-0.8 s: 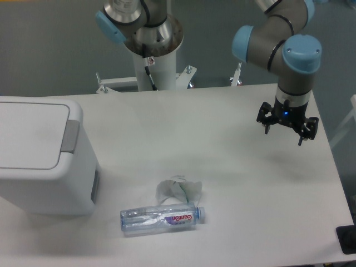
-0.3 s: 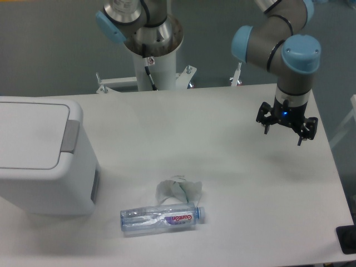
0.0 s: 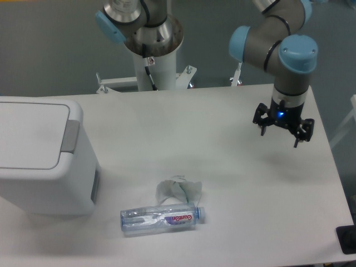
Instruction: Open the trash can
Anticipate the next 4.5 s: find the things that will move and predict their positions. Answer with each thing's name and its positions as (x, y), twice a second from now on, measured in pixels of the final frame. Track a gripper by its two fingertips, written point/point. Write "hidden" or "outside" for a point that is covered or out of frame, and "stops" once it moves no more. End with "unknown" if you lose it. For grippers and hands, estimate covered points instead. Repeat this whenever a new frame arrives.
gripper: (297, 143)/(267, 132) (268, 151)/(235, 142) (224, 161)/(187, 153) (174, 157)/(134, 150) (132, 153)/(91, 142) (113, 154)/(73, 142) (114, 155)/(75, 143) (114, 155)/(73, 143) (207, 162)/(168, 158) (277, 155)/(240, 152)

